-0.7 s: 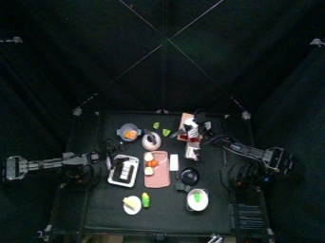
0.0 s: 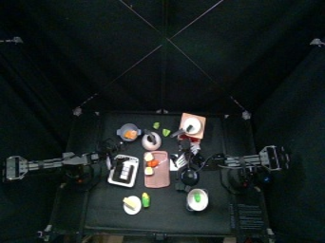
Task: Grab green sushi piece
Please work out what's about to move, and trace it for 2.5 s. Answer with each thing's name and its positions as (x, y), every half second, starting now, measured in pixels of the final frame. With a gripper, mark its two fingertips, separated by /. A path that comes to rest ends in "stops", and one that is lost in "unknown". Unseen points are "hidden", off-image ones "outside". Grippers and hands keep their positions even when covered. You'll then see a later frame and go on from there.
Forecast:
right gripper: (173, 163)/(181, 150) (171, 169)/(177, 155) (176, 188)/(177, 174) (176, 193)/(178, 179) stops

